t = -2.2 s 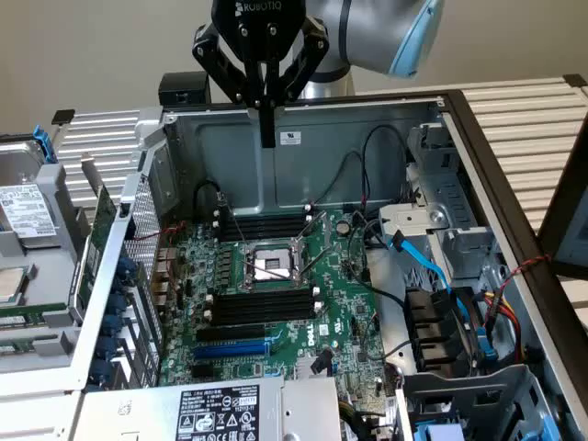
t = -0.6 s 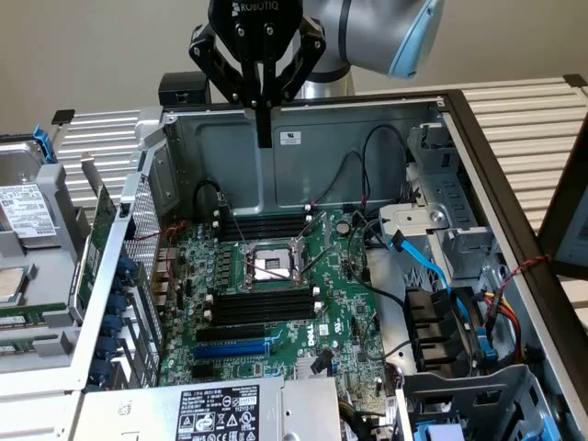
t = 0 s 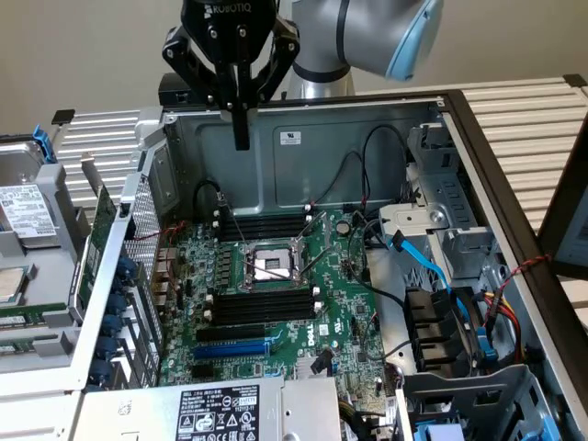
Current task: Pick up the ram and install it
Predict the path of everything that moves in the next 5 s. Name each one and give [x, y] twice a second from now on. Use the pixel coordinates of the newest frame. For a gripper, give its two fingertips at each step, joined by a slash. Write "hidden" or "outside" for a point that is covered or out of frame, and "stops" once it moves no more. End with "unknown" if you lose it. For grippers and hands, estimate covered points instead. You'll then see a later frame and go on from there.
black Robotiq gripper: [239, 150]/[246, 150] [217, 152]/[225, 152] [195, 153]/[203, 153] [174, 154]/[181, 154] [151, 156]/[159, 156] [129, 158]/[136, 158] [107, 161]/[114, 161] [85, 165]/[93, 164] [64, 169]/[71, 168] [42, 173]/[49, 172] [24, 175]/[31, 175]

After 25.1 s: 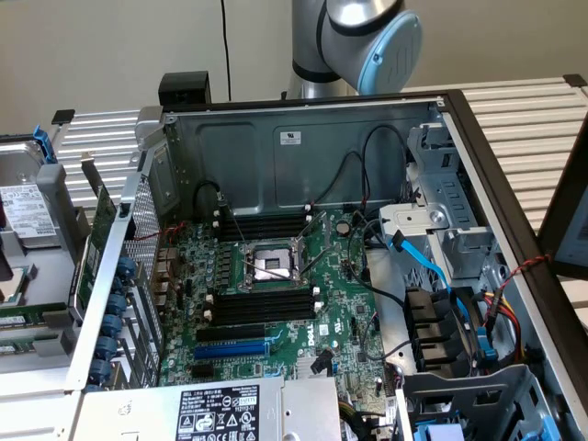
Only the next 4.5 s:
black Robotiq gripper: [6, 279]/[0, 300] [8, 290]/[1, 310] [10, 300]/[2, 321] [13, 310]/[5, 331] [16, 317]/[8, 338] [19, 322]/[12, 344] [21, 326]/[14, 348] [23, 330]/[17, 350] [23, 334]/[18, 349] [20, 337]/[18, 343]

